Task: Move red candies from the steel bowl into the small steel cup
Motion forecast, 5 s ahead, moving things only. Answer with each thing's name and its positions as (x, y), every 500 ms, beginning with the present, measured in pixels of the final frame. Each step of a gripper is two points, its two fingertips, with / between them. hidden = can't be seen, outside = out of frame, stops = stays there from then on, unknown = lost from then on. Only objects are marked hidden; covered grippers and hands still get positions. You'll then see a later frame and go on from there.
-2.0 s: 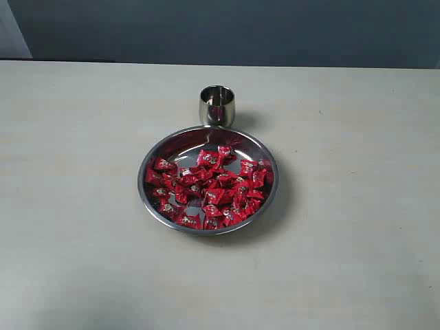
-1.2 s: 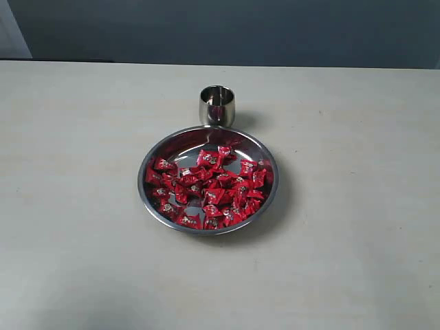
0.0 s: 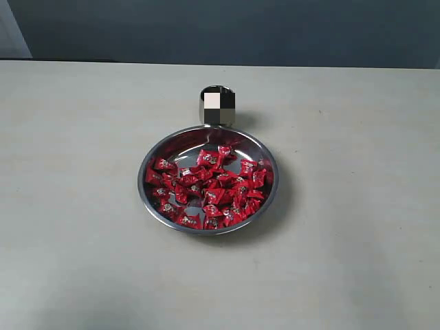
red wrapped candy: (208, 159) (208, 159) (208, 159) (208, 159) (208, 159) (207, 160) (206, 160) (205, 160) (203, 158) (202, 155) (214, 101)
red wrapped candy: (217, 162) (217, 162) (217, 162) (217, 162) (217, 162) (216, 164) hidden hidden hidden hidden (208, 154)
robot's right gripper: outside outside (399, 96)/(399, 96) (211, 123)/(233, 115) (197, 147)/(217, 138) (200, 161)/(220, 152) (200, 158)/(220, 149) (199, 159)/(221, 155) (201, 163)/(223, 161) (206, 156)/(214, 156) (209, 111)/(209, 111)

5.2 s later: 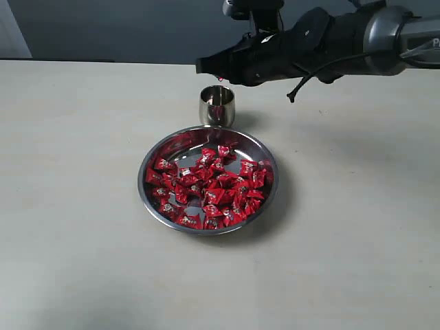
red wrapped candy: (220, 75) (219, 95) (219, 102) hidden hidden hidden hidden hidden hidden hidden hidden
red wrapped candy: (214, 196) (214, 196) (214, 196) (214, 196) (214, 196) (214, 196) (213, 197) (213, 197) (210, 191) (207, 112) (212, 83)
robot's right gripper: (222, 72)/(222, 72) (229, 77)/(230, 77) (217, 81)/(235, 80) (206, 155)/(228, 149) (210, 193)/(231, 186) (201, 190)/(223, 186) (194, 199)/(208, 194) (193, 190)/(211, 182) (199, 200)/(211, 194) (197, 105)/(205, 101) (221, 80)/(230, 77)

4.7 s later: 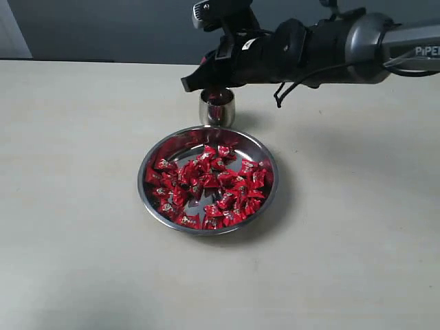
red wrapped candy: (206, 63) (216, 97) (217, 100) (218, 102) hidden hidden hidden hidden hidden hidden hidden
red wrapped candy: (184, 175) (184, 175) (184, 175) (184, 175) (184, 175) (184, 175) (183, 176) (202, 126) (228, 63) (227, 80) hidden
robot's right gripper: (204, 72)/(213, 68) (223, 80)/(232, 77) (210, 78)/(220, 75) (203, 92)/(218, 88) (188, 144)/(203, 139) (174, 159)/(195, 156) (169, 166)/(185, 163) (181, 111)/(181, 111) (225, 49)/(225, 49) (226, 67)/(226, 67) (216, 74)/(228, 73)

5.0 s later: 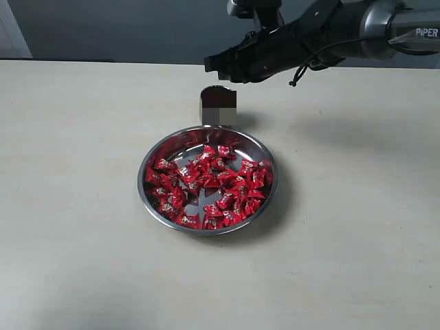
red wrapped candy: (208, 153) (208, 153) (208, 153) (207, 157) (204, 140) (206, 77) (216, 85) (216, 100) (216, 100) (216, 100) hidden
red wrapped candy: (226, 152) (226, 152) (226, 152) (226, 152) (226, 152) (226, 152) (226, 152) (226, 152) (227, 153) (227, 155) (223, 134)
robot's right gripper: (216, 74)/(228, 73) (183, 159)/(200, 147) (191, 146)/(210, 136) (195, 152)/(211, 144) (199, 130)/(199, 129) (208, 61)/(209, 61) (217, 69)/(217, 68) (205, 82)/(224, 75) (202, 124)/(220, 116) (218, 149)/(234, 142) (222, 155)/(233, 150)

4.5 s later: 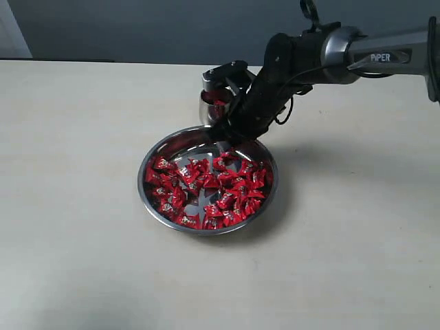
red wrapped candy: (227, 155) (223, 134) (219, 113) (217, 100) hidden hidden hidden hidden hidden hidden hidden
robot's right gripper: (218, 149)/(234, 142) (222, 155)/(233, 150) (219, 114)/(224, 112) (219, 80)/(220, 80) (204, 77)/(221, 71) (191, 142)/(207, 134) (205, 169)/(219, 160) (207, 162)/(221, 153) (209, 166)/(223, 157) (201, 166)/(216, 159) (205, 172)/(220, 164)

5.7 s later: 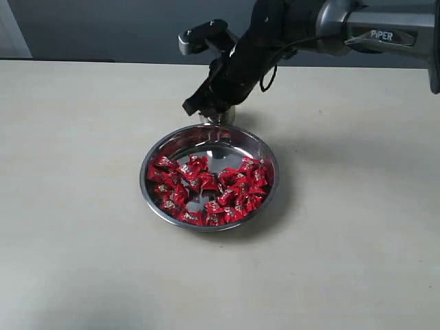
red wrapped candy: (227, 176) (227, 176) (227, 176) (227, 176) (228, 176) (230, 176) hidden hidden (221, 81) (218, 89) (214, 100)
robot's right gripper: (200, 113)/(208, 109) (211, 77)/(220, 74) (211, 84)/(229, 78) (198, 154)/(214, 147) (215, 183)/(230, 174) (213, 178)/(227, 170) (217, 180)/(224, 176) (202, 102)/(210, 97) (206, 74)/(215, 70) (207, 102)/(223, 97) (197, 178)/(213, 172)

